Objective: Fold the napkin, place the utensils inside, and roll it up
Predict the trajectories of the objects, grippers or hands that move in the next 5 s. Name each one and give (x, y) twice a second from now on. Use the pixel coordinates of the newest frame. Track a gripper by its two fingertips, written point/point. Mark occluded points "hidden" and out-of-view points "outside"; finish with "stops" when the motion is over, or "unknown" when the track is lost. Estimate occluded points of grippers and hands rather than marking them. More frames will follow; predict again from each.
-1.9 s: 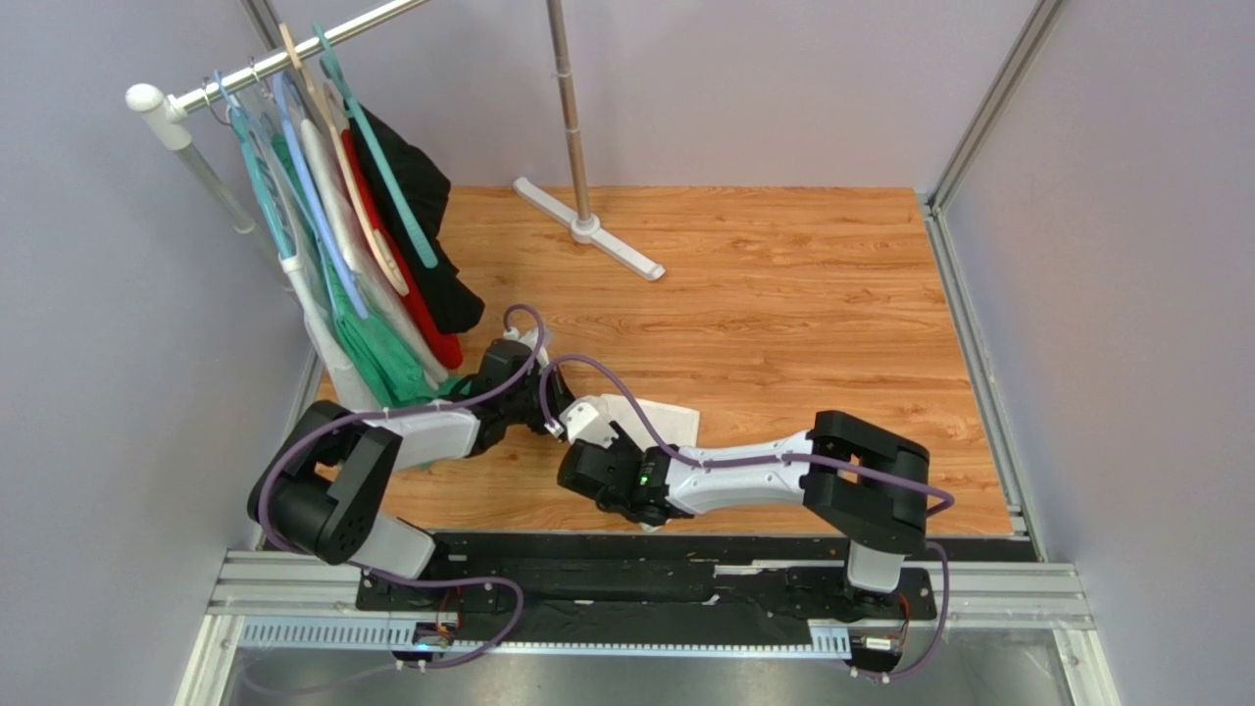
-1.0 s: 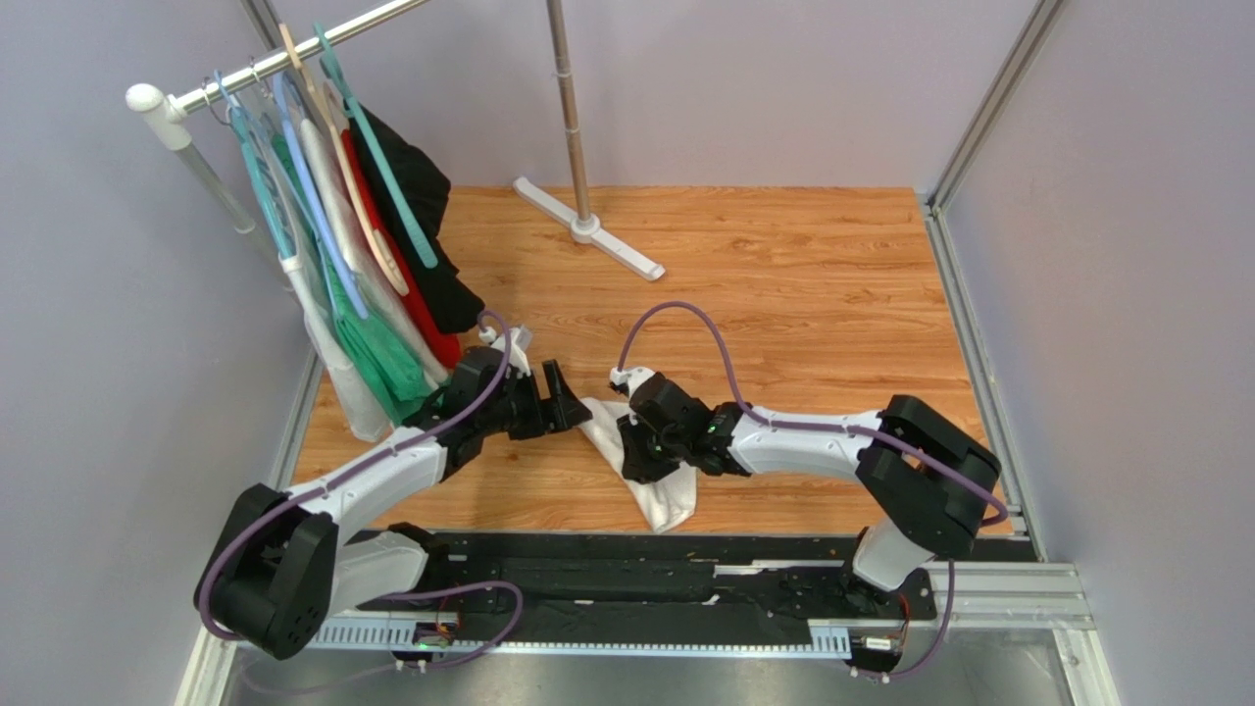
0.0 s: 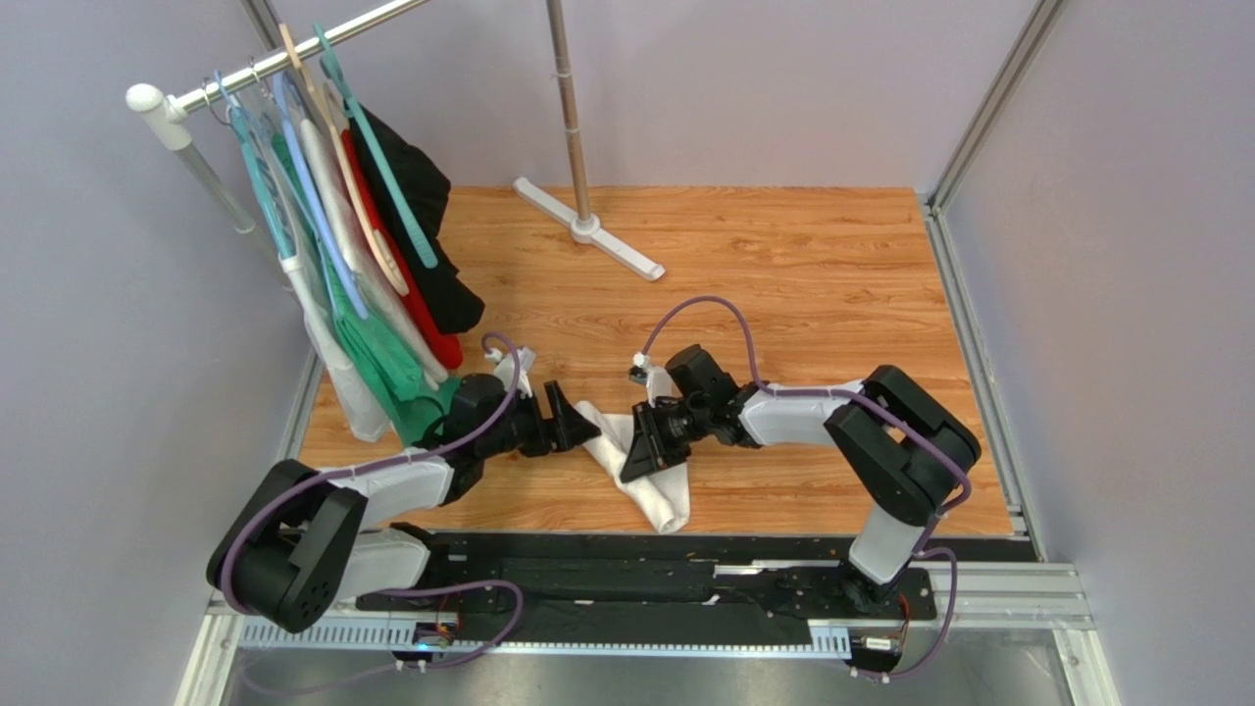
robot's left gripper: (569, 434)/(599, 429) (573, 439)/(600, 438) (580, 437)/(603, 435) (593, 430)/(605, 427) (603, 430)/(608, 429) (604, 430)/(610, 429) (602, 433)/(608, 432) (597, 435)/(605, 434) (573, 434)/(601, 429) (547, 433)/(581, 426) (536, 448)/(571, 442)
robot's right gripper: (623, 476)/(626, 475) (625, 473)/(628, 473) (626, 473)/(629, 472) (627, 472)/(630, 472) (636, 469)/(648, 467) (643, 446)/(666, 432) (615, 486)/(637, 465) (618, 485)/(640, 466) (623, 467)/(633, 460) (627, 463)/(627, 463) (628, 477)/(628, 477)

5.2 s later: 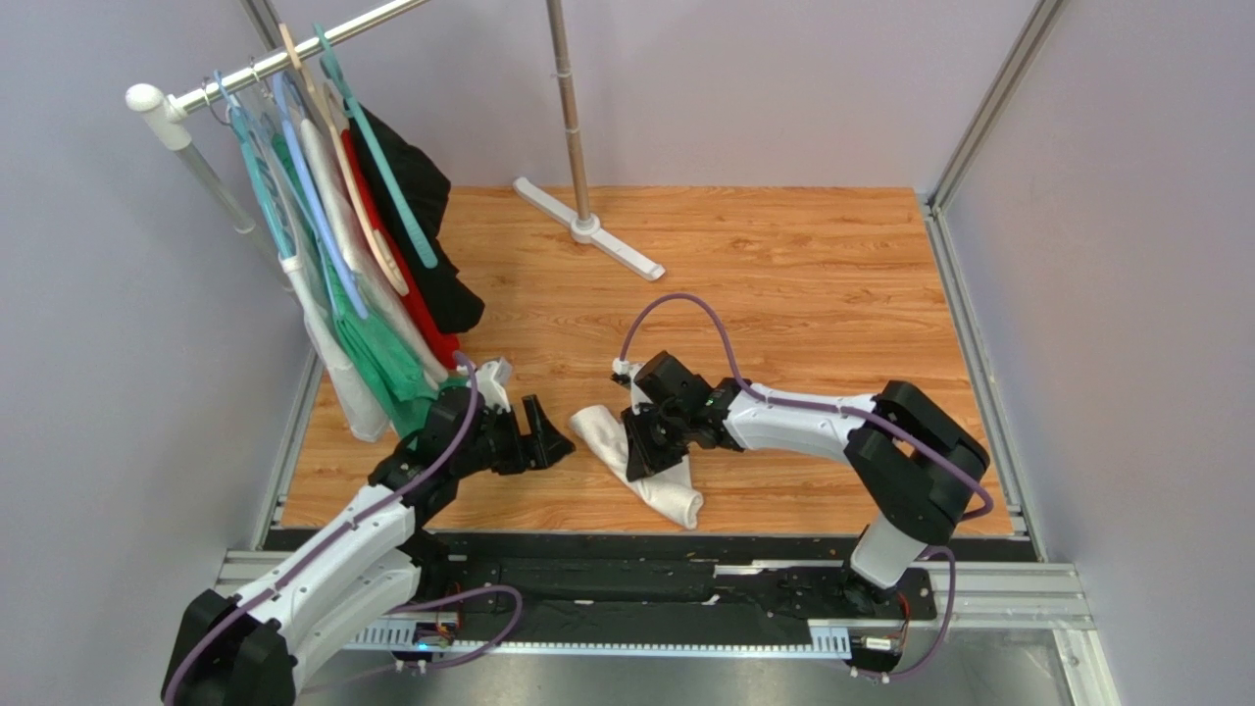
robot's left gripper: (538, 450)/(572, 445) (548, 451)/(581, 449) (559, 444)/(590, 442) (569, 439)/(598, 438) (578, 440)/(607, 440) (588, 430)/(614, 428) (595, 429)/(604, 428) (590, 433)/(597, 432) (592, 437)/(598, 436) (587, 437)/(601, 435) (562, 424)/(595, 421)
robot's right gripper: (631, 475)/(631, 475) (626, 470)/(626, 470) (621, 466)/(621, 466) (623, 462)/(623, 462) (624, 457)/(624, 457) (626, 455)/(626, 455) (626, 452)/(634, 451) (613, 458)/(633, 444) (626, 480)/(649, 462) (633, 479)/(639, 475) (617, 475)/(618, 474)

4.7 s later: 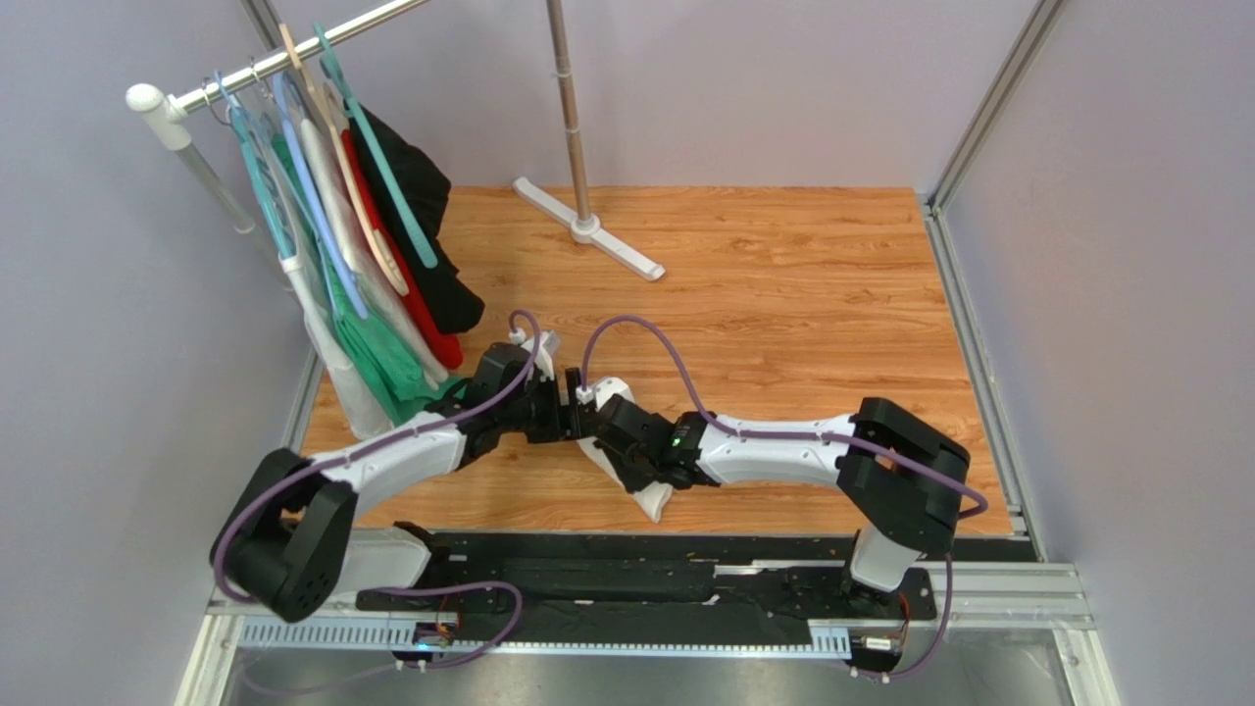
white napkin: (625, 455) (619, 459) (615, 462) (613, 463) (613, 462) (612, 461) (610, 461) stops
robot's left gripper: (575, 431)/(607, 427) (552, 444)/(586, 440) (555, 446)/(587, 440) (572, 437)/(576, 436) (576, 432)/(578, 431) (579, 431)/(580, 431) (579, 432)/(580, 431) (573, 432)/(585, 429) (532, 434)/(569, 424) stops
robot's right gripper: (625, 473)/(626, 472) (616, 478)/(618, 478) (615, 481)/(616, 481) (612, 482)/(613, 482) (628, 461)/(646, 456) (579, 479)/(598, 463) (598, 479)/(616, 462) (610, 466)/(611, 466) (592, 473)/(593, 473) stops

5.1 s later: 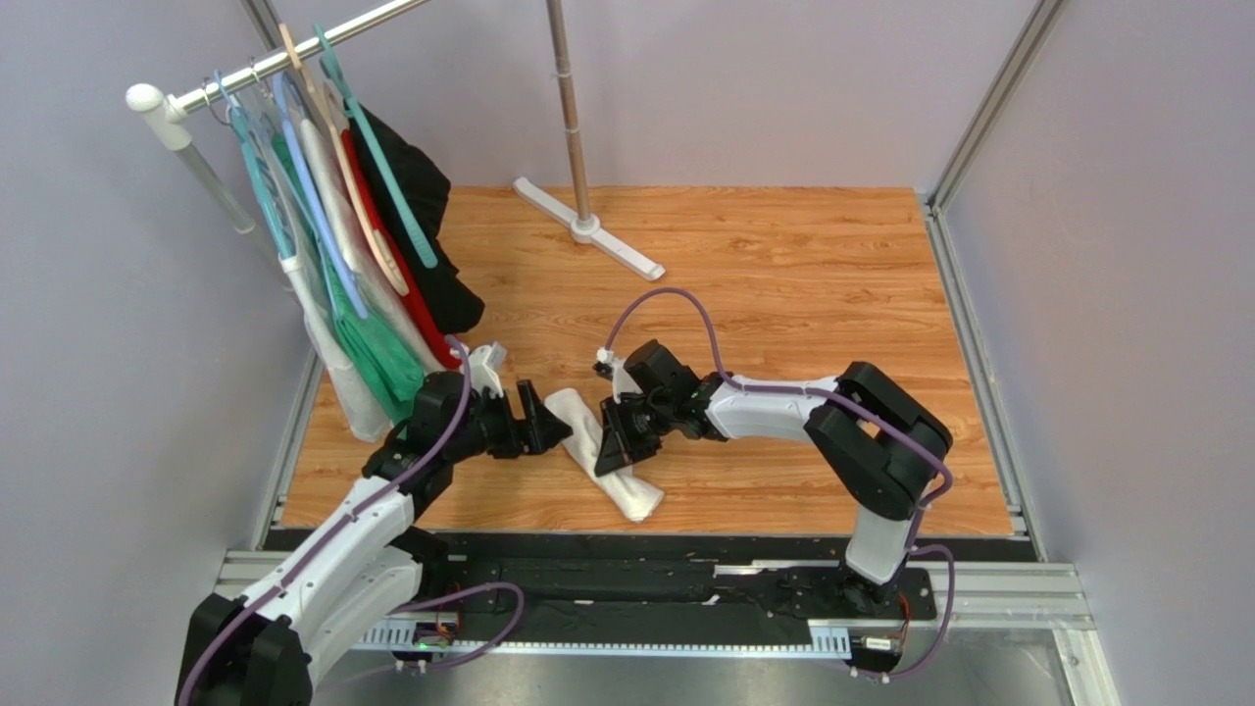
robot's left gripper: (535, 431)/(569, 428) (547, 442)/(577, 436) (560, 435)/(579, 430) (569, 432)/(570, 431) (567, 434)/(567, 433) (567, 432)/(567, 432) (551, 433)/(573, 426) (543, 440)/(568, 432) (554, 445)/(577, 435) (566, 435)/(567, 435) (569, 431)/(569, 431)
robot's right gripper: (598, 470)/(599, 470) (596, 472)/(596, 472) (595, 473)/(596, 472) (599, 466)/(614, 463) (570, 487)/(590, 469) (591, 475)/(611, 459) (594, 467)/(595, 466) (591, 469)/(592, 468) (588, 472)/(588, 471) (583, 470)/(592, 468) (592, 444)/(617, 431)

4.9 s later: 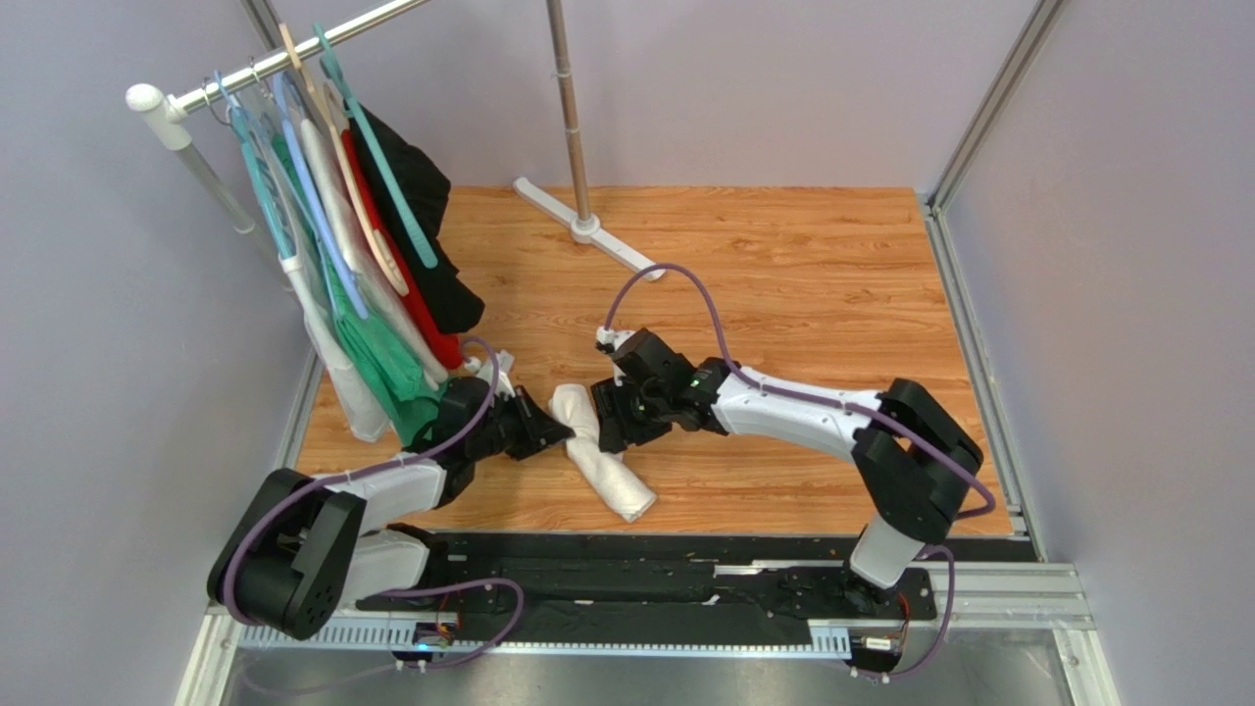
white napkin: (602, 453) (602, 453) (602, 453) (613, 444) (631, 429) (639, 420) (641, 416) (641, 416) stops
robot's left gripper: (569, 431)/(569, 431) (569, 431)/(569, 431) (569, 431)/(569, 431) (552, 435)/(578, 423) (539, 424)/(570, 411) (551, 425)/(579, 419) (581, 421)/(606, 412) (603, 397)/(621, 388) (618, 392)/(619, 392) stops
robot's right gripper: (601, 447)/(626, 436) (572, 467)/(598, 448) (580, 470)/(605, 450) (590, 463)/(597, 458) (622, 438)/(629, 436) (625, 426)/(630, 427) (627, 422)/(632, 424) (627, 422)/(633, 424) (622, 420)/(639, 422) (636, 401)/(663, 392) (617, 443)/(642, 425)

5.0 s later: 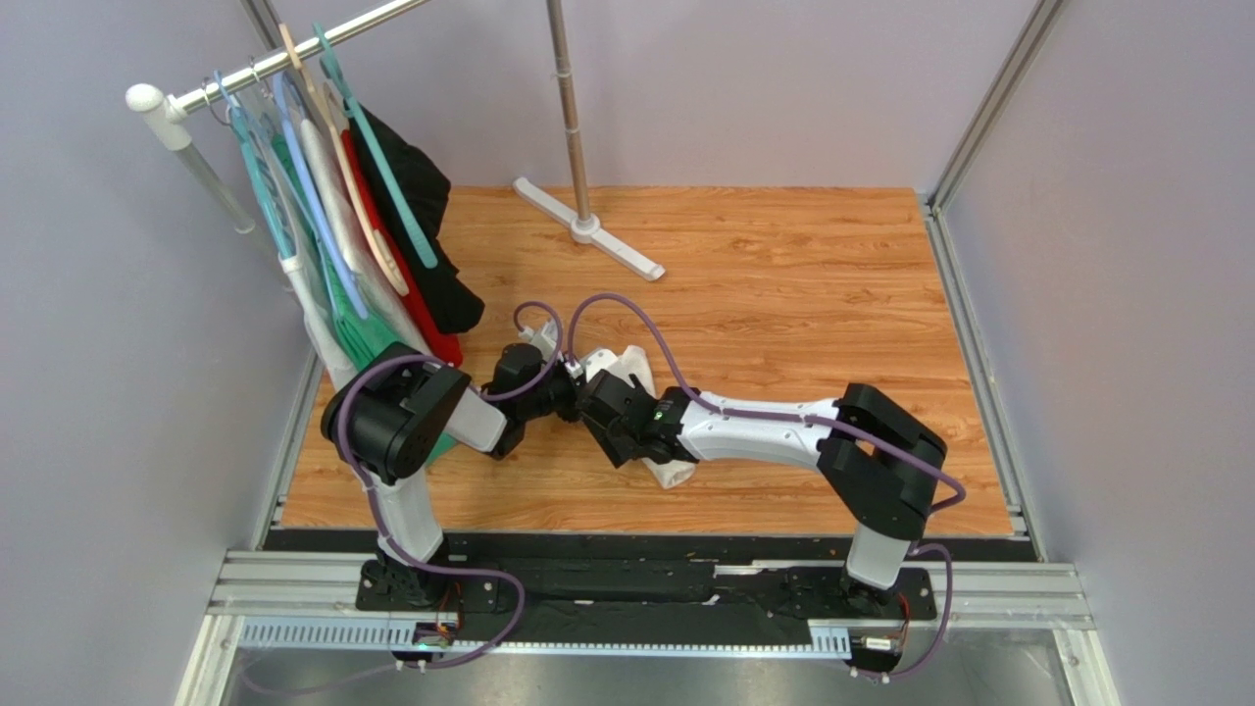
robot's left gripper: (622, 396)/(622, 396) (622, 398)/(622, 398) (620, 398)/(621, 398) (584, 394)/(608, 380) (560, 410)/(587, 396) stops
robot's right gripper: (617, 443)/(642, 425) (624, 443)/(647, 424) (642, 427)/(643, 427) (638, 430)/(638, 430) (635, 431)/(635, 431) (644, 422)/(644, 422) (658, 413)/(658, 413) (649, 410)/(649, 410) (658, 408)/(658, 408) (661, 405)/(661, 405) (661, 404)/(670, 405)

